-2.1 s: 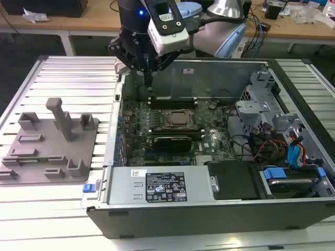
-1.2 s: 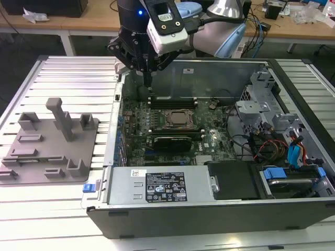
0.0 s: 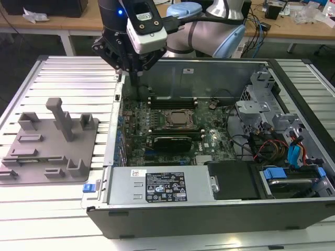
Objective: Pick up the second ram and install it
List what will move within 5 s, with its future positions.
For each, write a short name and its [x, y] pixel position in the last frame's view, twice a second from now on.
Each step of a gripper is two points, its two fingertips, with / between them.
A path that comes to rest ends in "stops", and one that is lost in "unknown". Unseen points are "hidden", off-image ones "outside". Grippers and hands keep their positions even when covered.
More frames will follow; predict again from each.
gripper: [131, 94]/[131, 94] [125, 94]/[125, 94] [118, 95]/[118, 95] [111, 95]/[111, 95] [106, 95]/[106, 95] [99, 95]/[99, 95] [91, 95]/[91, 95] [85, 95]/[85, 95] [79, 95]/[79, 95] [71, 95]/[71, 95] [64, 96]/[64, 96]

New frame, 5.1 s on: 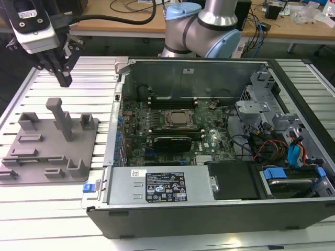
gripper: [63, 96]/[63, 96] [59, 96]/[59, 96] [53, 96]/[53, 96] [48, 96]/[48, 96] [41, 97]/[41, 97] [34, 97]/[34, 97] [26, 98]/[26, 98] [21, 100]/[21, 100] [17, 103]/[17, 103] [12, 107]/[12, 107] [9, 112]/[9, 112]

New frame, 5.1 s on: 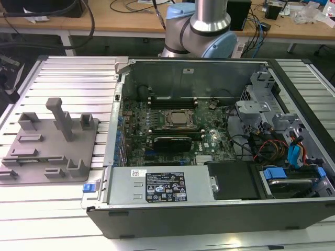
gripper: [9, 112]/[9, 112] [7, 116]/[7, 116] [6, 121]/[6, 121] [5, 126]/[5, 126] [5, 130]/[5, 130] [5, 134]/[5, 134] stops

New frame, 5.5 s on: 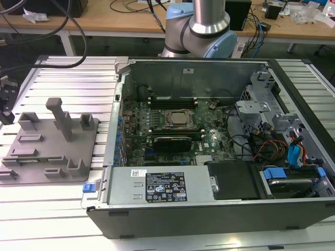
gripper: [4, 133]/[4, 133] [4, 133]/[4, 133] [4, 133]/[4, 133] [3, 133]/[3, 133] [3, 133]/[3, 133] [2, 133]/[2, 133] [1, 134]/[1, 134] [1, 135]/[1, 135] [1, 135]/[1, 135] [1, 138]/[1, 138] [4, 142]/[4, 142]

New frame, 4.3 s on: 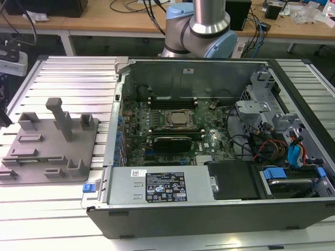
gripper: [1, 136]/[1, 136] [3, 141]/[3, 141] [6, 145]/[6, 145] [8, 147]/[8, 147] [10, 149]/[10, 149] [11, 152]/[11, 152] [12, 155]/[12, 155] [14, 157]/[14, 157] [16, 160]/[16, 160] stops

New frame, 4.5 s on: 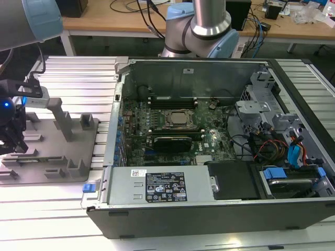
gripper: [17, 162]/[17, 162] [17, 162]/[17, 162] [20, 156]/[14, 168] [21, 157]/[15, 169] [21, 157]/[16, 169] [22, 158]/[17, 170] [23, 160]/[18, 172] [23, 162]/[19, 174] [24, 164]/[20, 176] [24, 165]/[20, 176] [23, 168]/[21, 173]

